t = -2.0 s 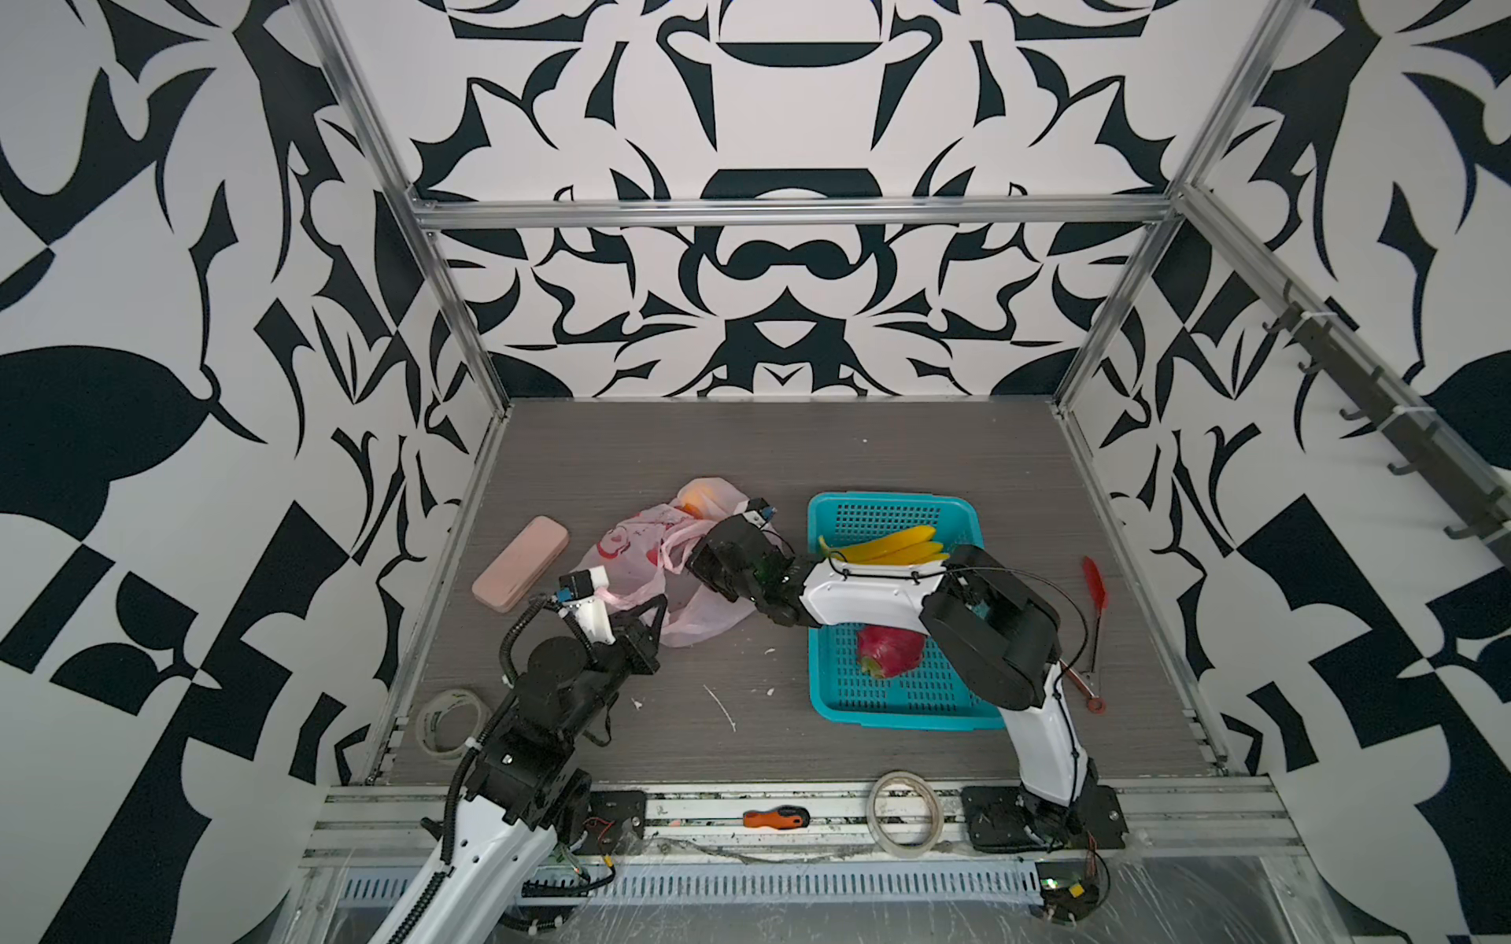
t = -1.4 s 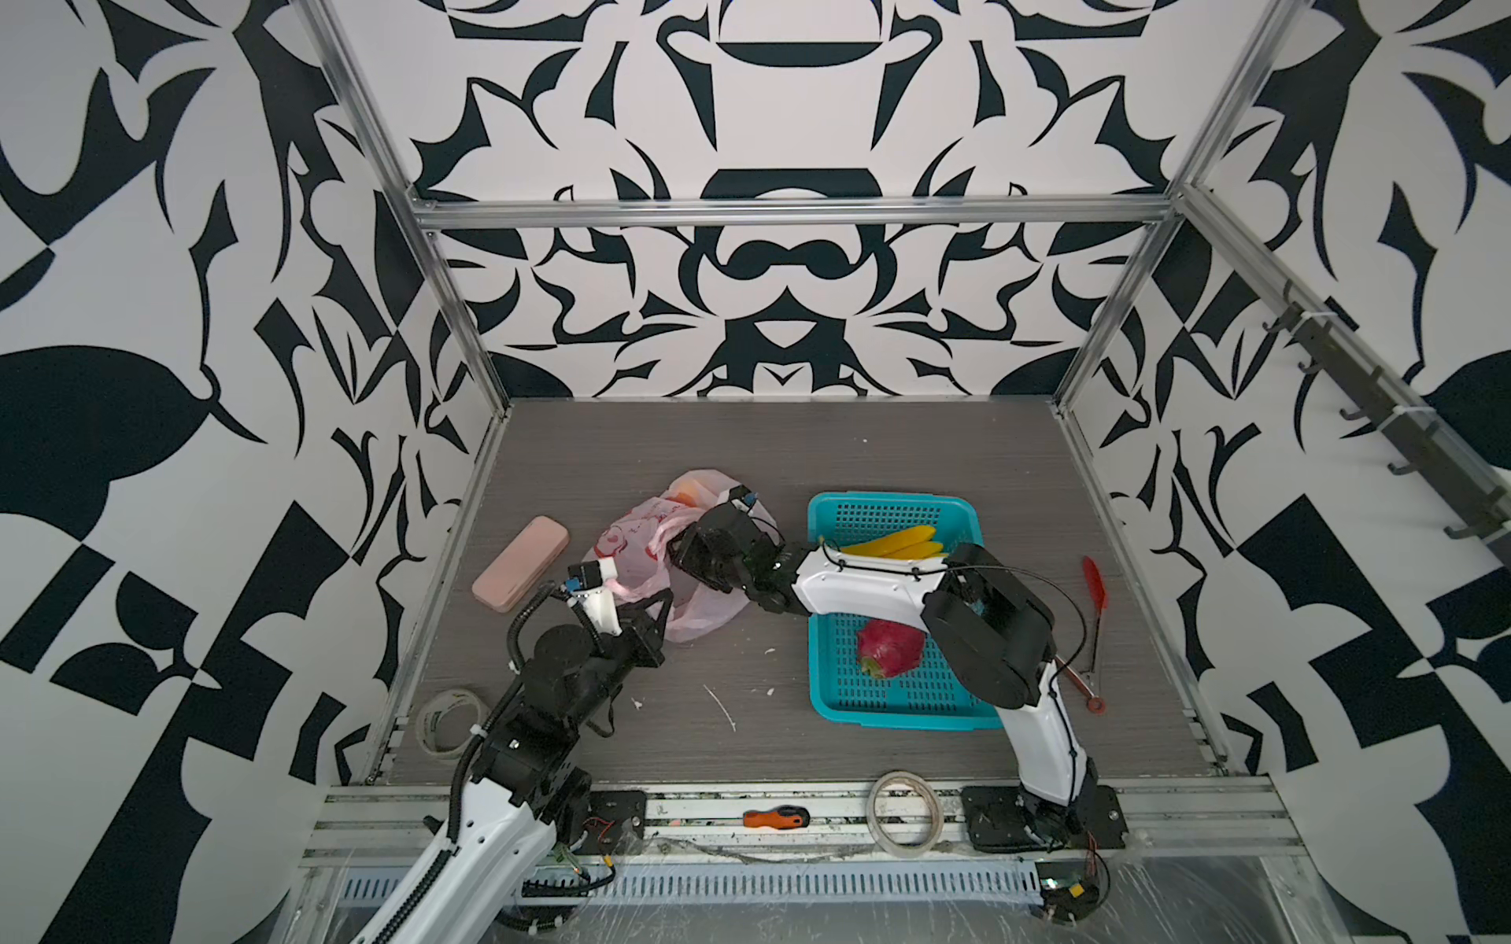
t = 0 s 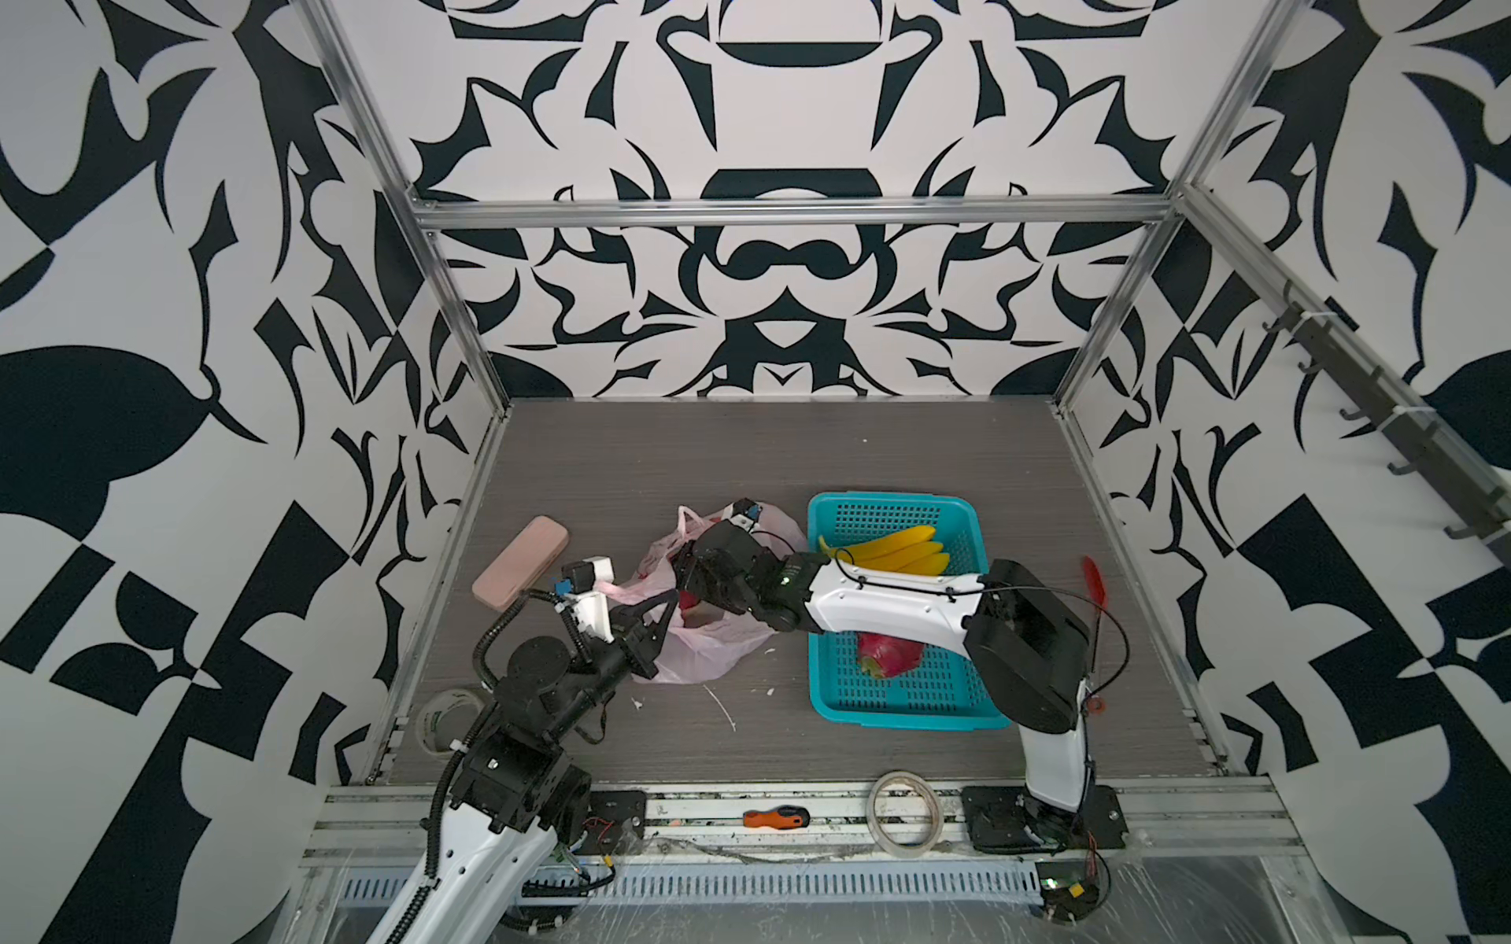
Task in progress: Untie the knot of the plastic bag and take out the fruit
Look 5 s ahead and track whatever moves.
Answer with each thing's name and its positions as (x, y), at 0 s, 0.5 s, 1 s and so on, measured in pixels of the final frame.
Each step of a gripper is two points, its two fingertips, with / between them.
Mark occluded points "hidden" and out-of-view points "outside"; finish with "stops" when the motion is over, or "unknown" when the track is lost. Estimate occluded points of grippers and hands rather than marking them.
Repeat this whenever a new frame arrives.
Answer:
robot's left gripper: (676, 594)/(676, 594) (673, 601)/(673, 601) (674, 604)/(674, 604) (671, 615)/(671, 615) (650, 626)/(651, 626) (644, 624)/(644, 624) (650, 617)/(650, 617) (646, 608)/(647, 608) (651, 602)/(651, 602) stops
robot's right gripper: (672, 561)/(710, 579) (667, 570)/(707, 587) (650, 569)/(695, 591) (643, 566)/(688, 591) (650, 565)/(687, 588) (659, 564)/(700, 590) (654, 565)/(692, 591) (656, 568)/(693, 590) (674, 563)/(711, 583) (699, 551)/(737, 569) (703, 543)/(740, 561)

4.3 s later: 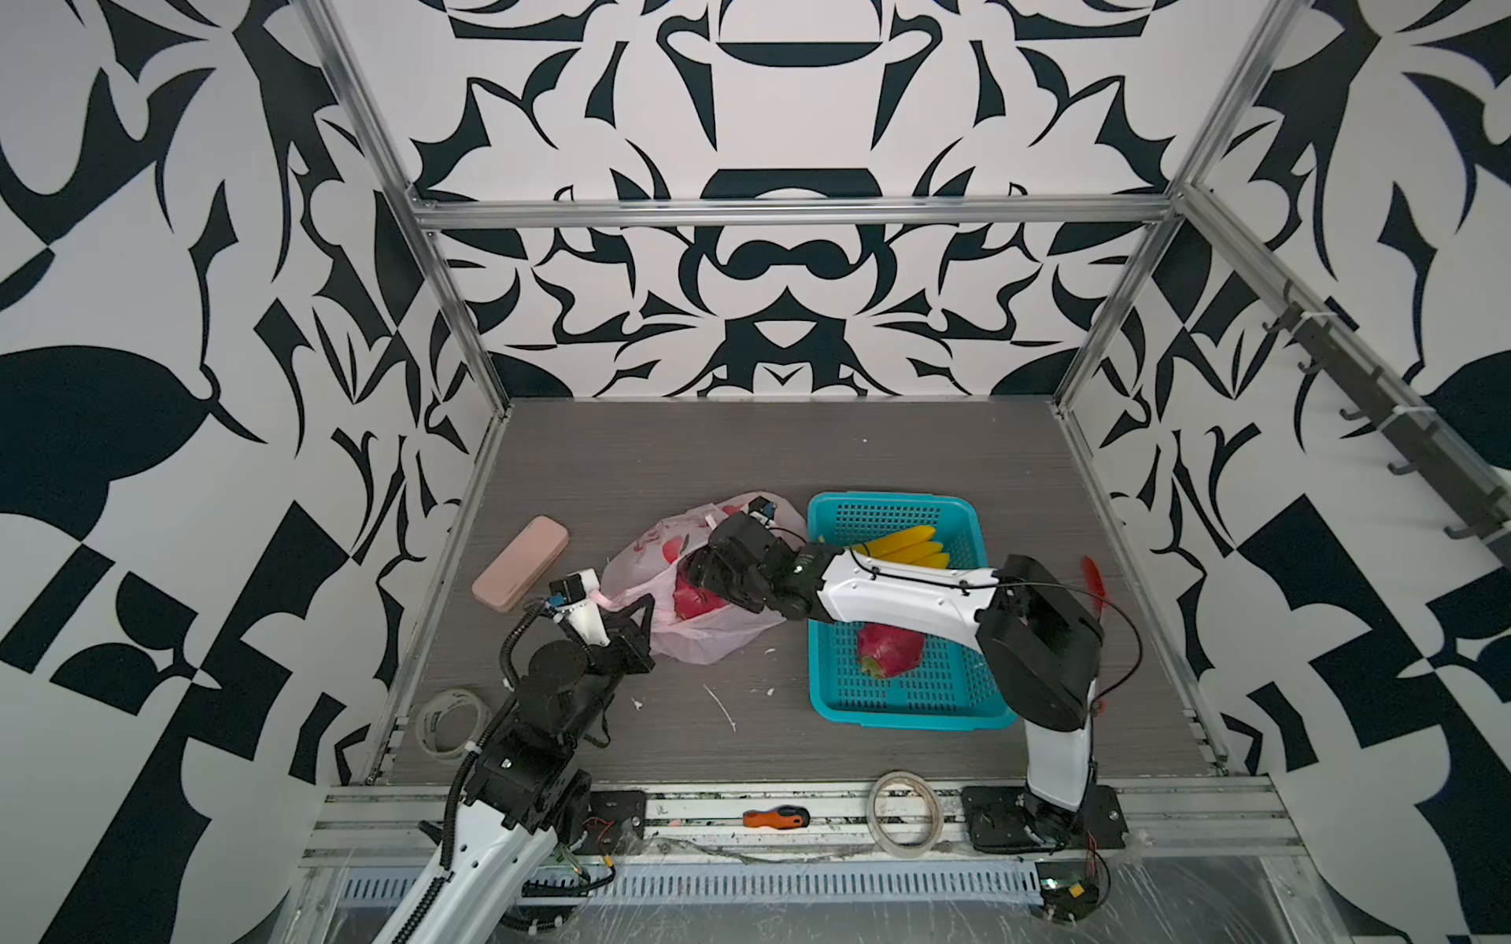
pink plastic bag: (704, 576) (707, 576) (708, 570) (707, 557) (706, 544) (713, 543) (718, 548) stops
red dragon fruit: (699, 588) (707, 578) (714, 578) (724, 588) (734, 599) (807, 591) (874, 570) (892, 564) stops
robot's left gripper: (650, 598)/(651, 598) (650, 598)/(650, 598) (662, 590)/(662, 589) (664, 574)/(664, 574) (663, 550)/(663, 550) (655, 538)/(655, 538) (657, 539)/(657, 539) (654, 553)/(655, 553) stops
robot's right gripper: (690, 562)/(728, 580) (706, 543)/(743, 561) (702, 539)/(737, 556) (697, 544)/(732, 561) (710, 574)/(747, 582) (761, 598)/(798, 598) (858, 545)/(899, 554) (875, 545)/(919, 554) stops

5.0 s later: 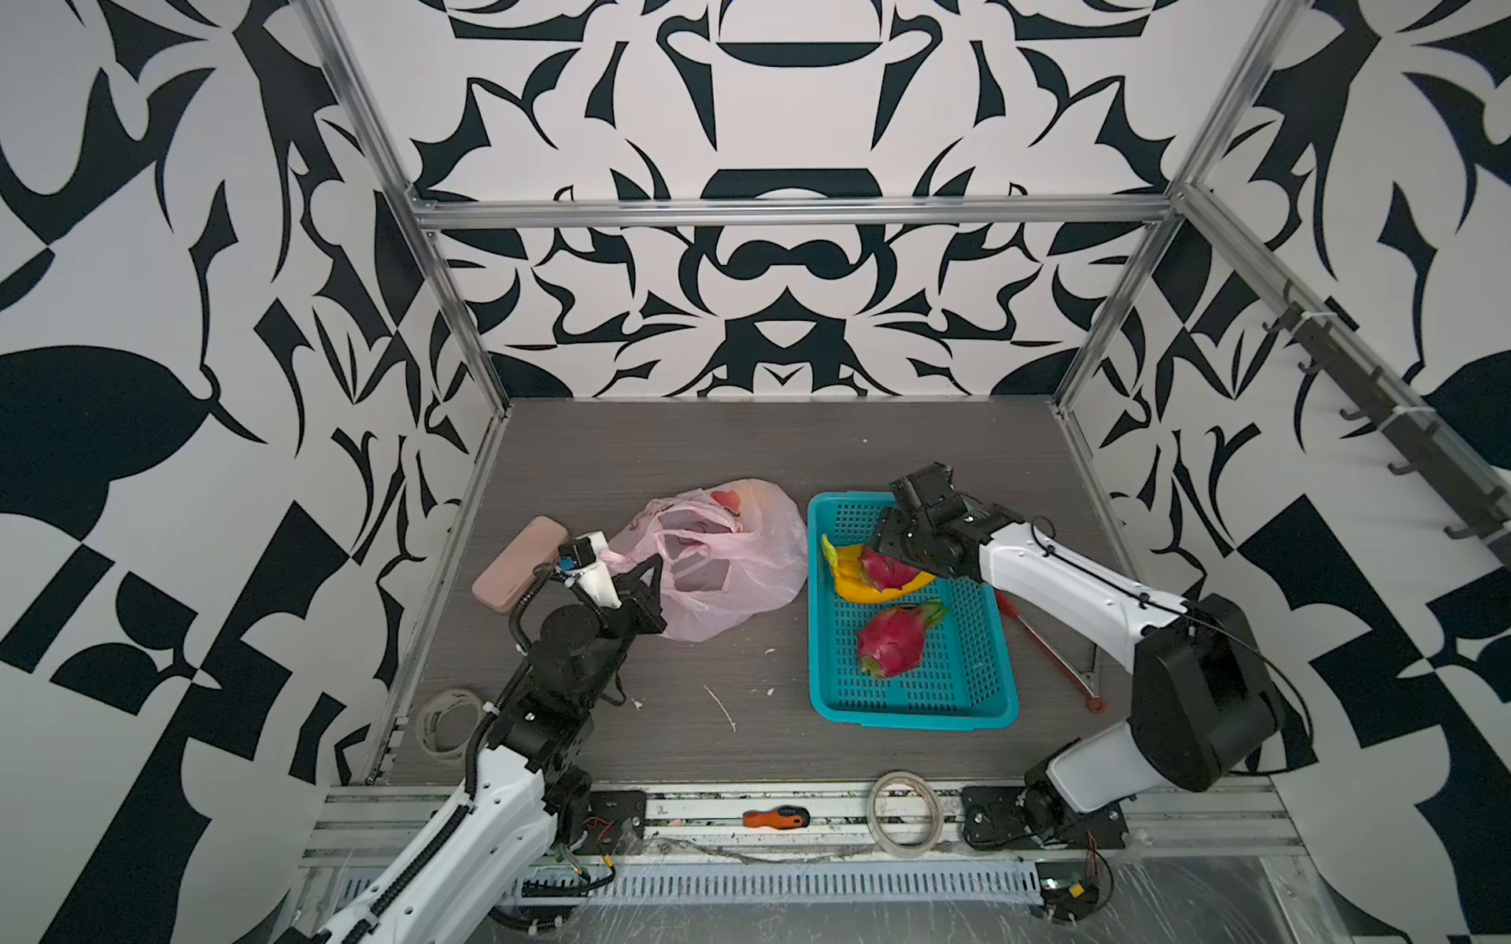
pink plastic bag: (715, 557) (715, 557) (715, 557) (713, 558) (709, 559) (705, 561) (698, 563) (691, 569) (691, 577) stops
robot's right gripper: (879, 535)/(921, 551) (878, 535)/(920, 551) (874, 529)/(929, 552) (834, 514)/(889, 515) (731, 555)/(782, 526) (717, 541)/(742, 524) (720, 513)/(721, 512) (713, 519)/(714, 518) (708, 551)/(709, 550) (721, 562)/(748, 544) (726, 581)/(761, 561)

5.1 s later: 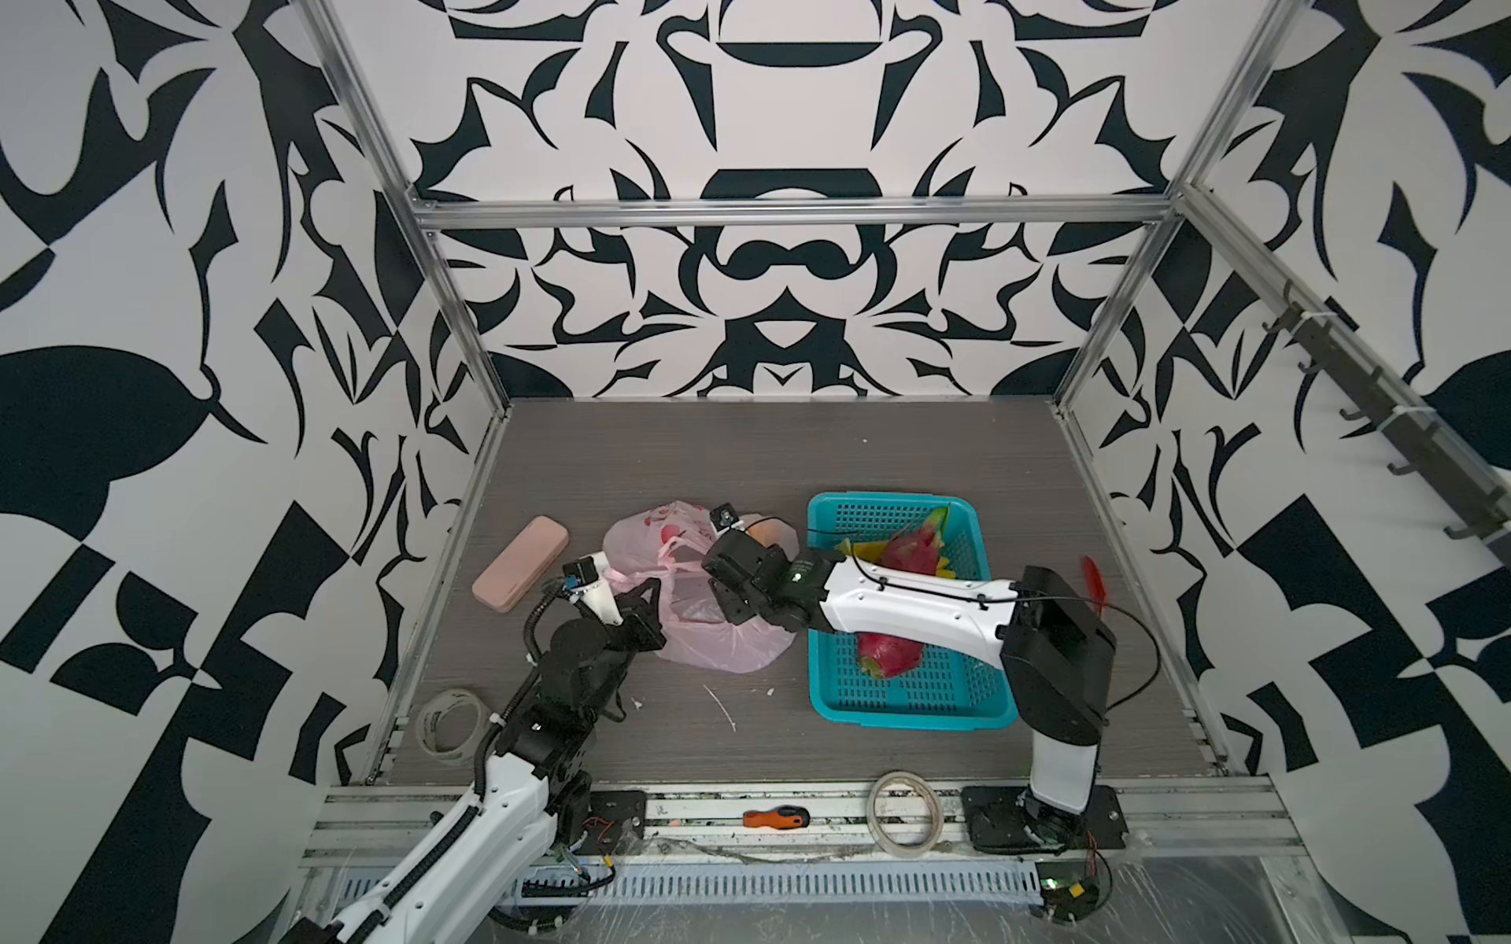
robot's right gripper: (722, 587)/(759, 567) (714, 601)/(767, 577) (744, 585)/(761, 577) (741, 552)/(743, 551) (735, 553)/(737, 552) (722, 568)/(752, 545) (732, 577)/(771, 551) (705, 611)/(723, 599) (676, 601)/(699, 591) (652, 603)/(693, 589) (646, 605)/(689, 591)

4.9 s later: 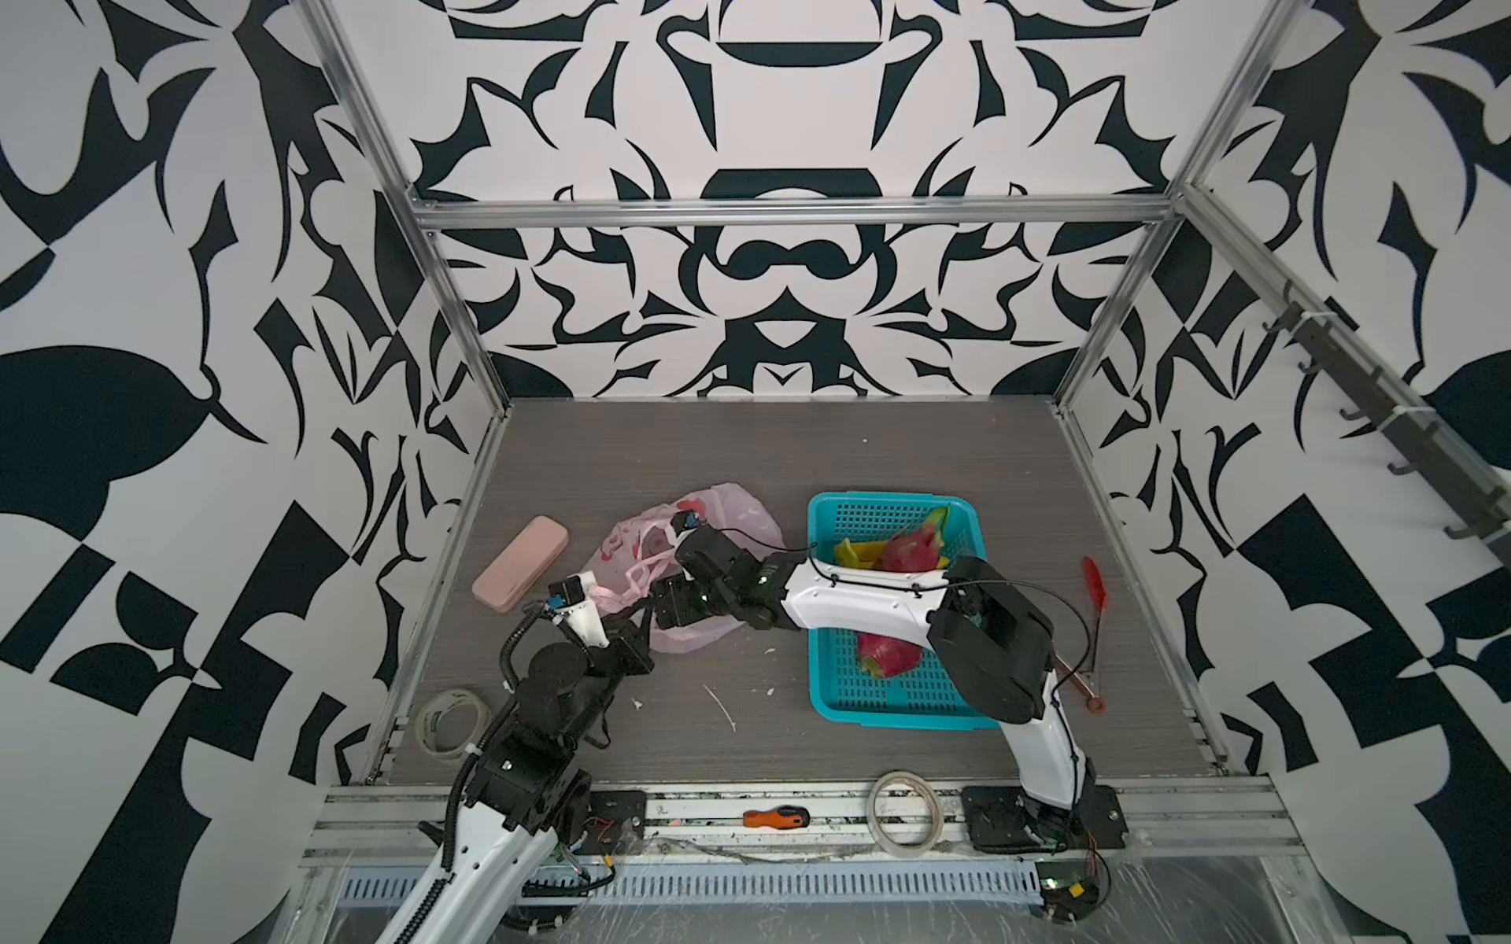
pink plastic bag: (682, 566) (675, 565) (667, 565) (658, 571) (653, 581) (667, 587) (685, 590) (693, 579) (701, 568) (697, 566) (685, 568)
robot's left gripper: (651, 600)/(651, 600) (646, 597)/(646, 597) (647, 598)/(647, 598) (660, 595)/(660, 595) (645, 607)/(654, 604) (631, 625)/(638, 620) (645, 576)/(645, 576) (653, 558)/(653, 558) (669, 551)/(669, 551) (663, 592)/(663, 592) (654, 615)/(654, 615)
robot's right gripper: (646, 605)/(690, 590) (638, 604)/(681, 587) (638, 604)/(673, 581) (628, 602)/(656, 575) (633, 619)/(663, 589) (648, 609)/(683, 583) (648, 626)/(686, 604) (640, 605)/(684, 587) (651, 598)/(697, 586) (659, 586)/(707, 577) (650, 585)/(696, 573)

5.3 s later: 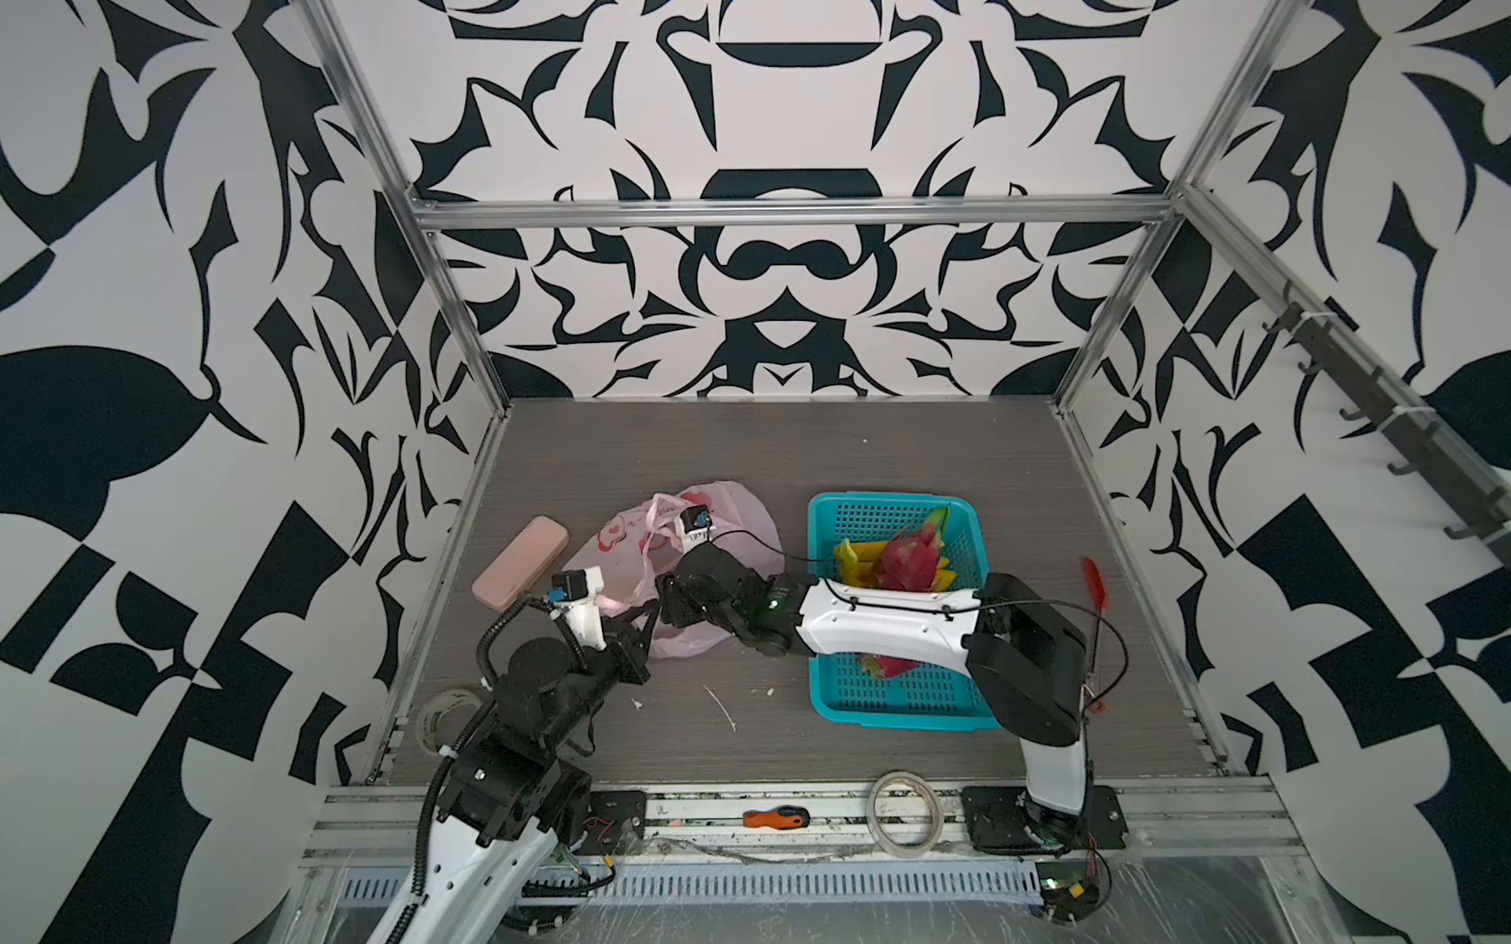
pink plastic bag: (678, 566) (707, 560) (709, 567) (700, 575) (698, 572) (696, 570) (698, 570) (704, 566) (710, 560) stops
robot's left gripper: (658, 603)/(658, 603) (695, 550)/(695, 550) (676, 581)/(676, 581) (670, 621)/(671, 621) (678, 635)/(678, 635) (684, 627)/(684, 627) (691, 623)/(692, 623) (693, 628)/(693, 628) (704, 635)/(704, 635) (727, 622)/(727, 622) (730, 622)/(731, 622)
robot's right gripper: (655, 584)/(694, 573) (688, 593)/(723, 590) (696, 580)/(738, 580) (682, 578)/(728, 575) (688, 585)/(734, 579) (684, 579)/(715, 576) (690, 573)/(722, 570) (721, 562)/(756, 560) (750, 551)/(792, 553) (764, 553)/(807, 558) (759, 557)/(804, 564)

